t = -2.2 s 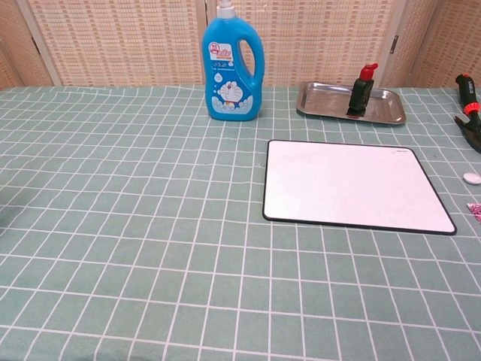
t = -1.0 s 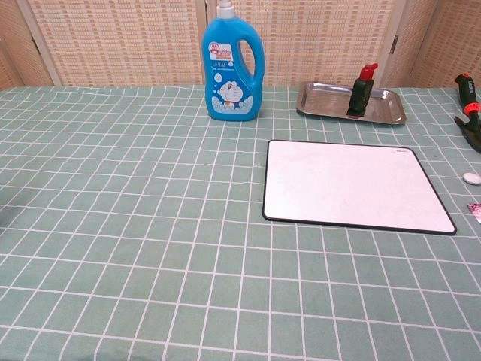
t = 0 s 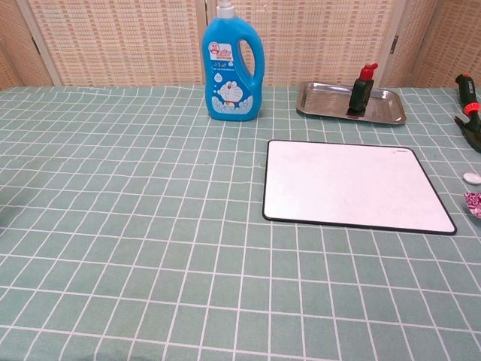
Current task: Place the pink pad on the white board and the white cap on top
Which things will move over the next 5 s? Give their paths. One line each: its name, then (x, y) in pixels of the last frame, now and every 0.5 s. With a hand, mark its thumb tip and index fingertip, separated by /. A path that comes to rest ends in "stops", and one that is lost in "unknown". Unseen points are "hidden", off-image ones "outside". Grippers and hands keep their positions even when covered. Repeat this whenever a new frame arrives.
pink patterned pad: (479, 205) (419, 162) (365, 168) (368, 175) (365, 185) stops
robot hand: outside (439, 175)/(419, 148) (380, 181)/(366, 157) (391, 177)/(372, 149) (401, 171)/(378, 138) outside outside outside (479, 186)/(479, 164) (479, 184)/(473, 166) (477, 187)/(470, 170)

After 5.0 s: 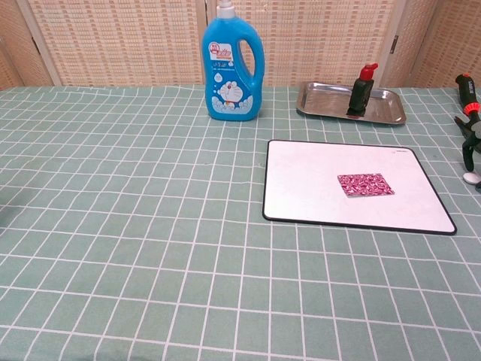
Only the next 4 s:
white round cap: (472, 178) (473, 178) (465, 174) (403, 167) (371, 171) (368, 177) (368, 182) stops
robot hand: (477, 187)/(470, 170) (475, 187)/(471, 172) (467, 182)/(463, 167) (407, 176)/(401, 160) (374, 180)/(368, 164) (372, 185)/(365, 169) (385, 178)/(368, 152) outside outside

